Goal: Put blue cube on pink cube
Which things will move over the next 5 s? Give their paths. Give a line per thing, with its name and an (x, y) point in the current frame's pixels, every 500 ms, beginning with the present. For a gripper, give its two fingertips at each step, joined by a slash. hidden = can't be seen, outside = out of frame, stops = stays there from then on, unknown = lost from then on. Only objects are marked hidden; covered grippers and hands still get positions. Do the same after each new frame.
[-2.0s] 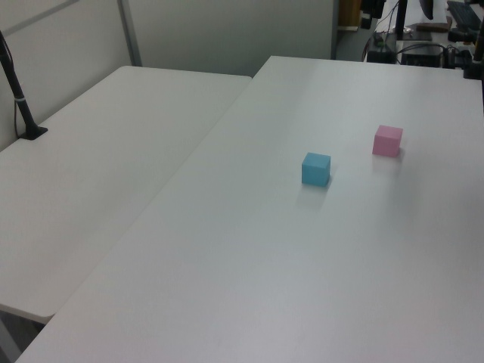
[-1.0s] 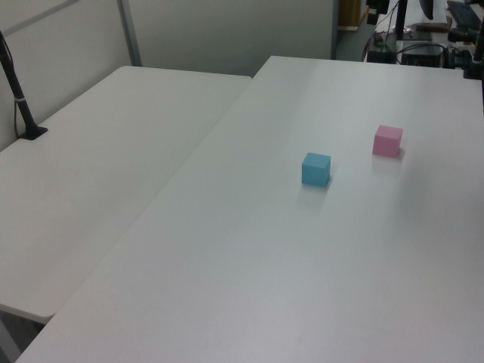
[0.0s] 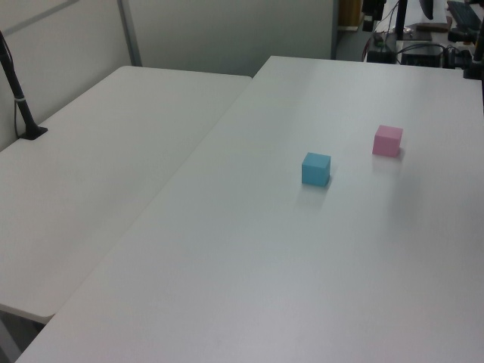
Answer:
gripper: (376, 21)/(367, 32) (376, 21)/(367, 32) (375, 24)/(366, 35) (374, 25)/(365, 35) (376, 24)/(366, 35) (383, 30)/(374, 42) (374, 57)/(367, 70) (345, 107)/(338, 122) (327, 131)/(318, 146) (321, 151)/(311, 167) (320, 155)/(310, 172)

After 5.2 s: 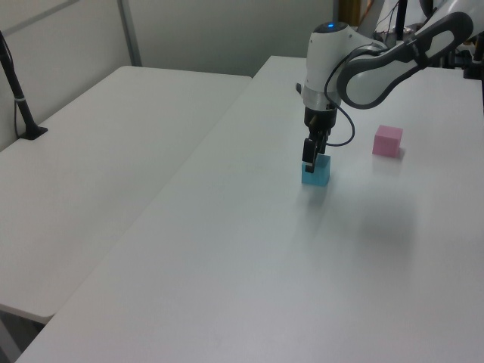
blue cube: (316, 169) (316, 170) (319, 167) (341, 137) (371, 92) (384, 78) (391, 88) (391, 110) (390, 119) stops
gripper: (320, 155)/(310, 172) (321, 157)/(311, 174) (318, 163)/(312, 174) (346, 126)/(339, 135) (377, 81)/(370, 89) (388, 64)/(384, 71) (395, 82)/(392, 89) (395, 104)/(391, 111) (393, 112)/(389, 120) stops

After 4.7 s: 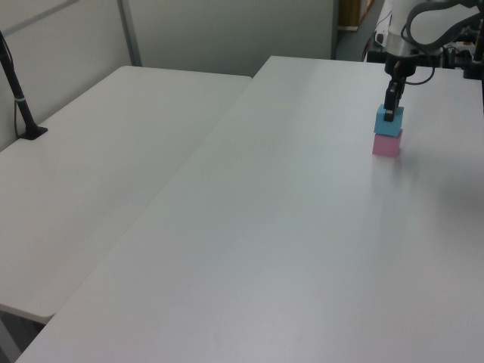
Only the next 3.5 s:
gripper: (392, 113)/(388, 121) (395, 110)/(391, 120) (398, 107)/(392, 121) (402, 77)/(391, 90) (392, 28)/(377, 40) (373, 35)/(361, 47) (365, 39)/(352, 51) unknown

